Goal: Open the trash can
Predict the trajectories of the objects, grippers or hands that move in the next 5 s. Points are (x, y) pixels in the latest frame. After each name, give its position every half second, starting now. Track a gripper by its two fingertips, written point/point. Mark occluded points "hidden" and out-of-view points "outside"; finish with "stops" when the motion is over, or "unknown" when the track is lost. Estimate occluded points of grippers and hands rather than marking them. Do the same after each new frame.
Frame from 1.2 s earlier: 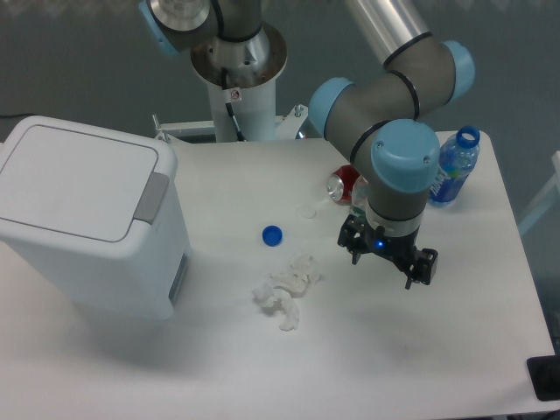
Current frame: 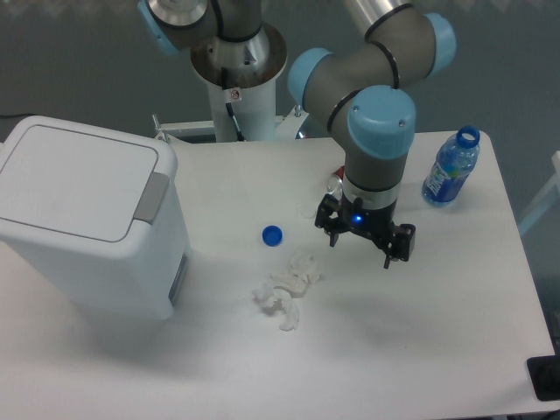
gripper: (386, 261)/(336, 242) (351, 260)/(323, 250) (285, 232)/(285, 232) (280, 235)/(280, 235) (278, 238)/(278, 238) (263, 231)/(263, 231) (210, 213)/(210, 213) (171, 198)/(171, 198) (163, 199)/(163, 199) (162, 201)/(162, 201) (156, 202)/(156, 202)

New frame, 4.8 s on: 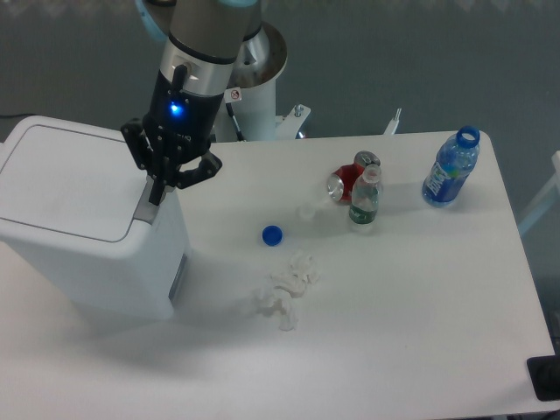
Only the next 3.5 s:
white trash can lid: (75, 182) (66, 174) (24, 140) (14, 140) stops
gripper: (156, 200)/(156, 200) (154, 201)/(154, 201) (154, 202)/(154, 202) (170, 207)/(146, 195) (260, 228)/(198, 204) (347, 254)/(289, 234) (393, 274)/(341, 252) (402, 283)/(357, 256)

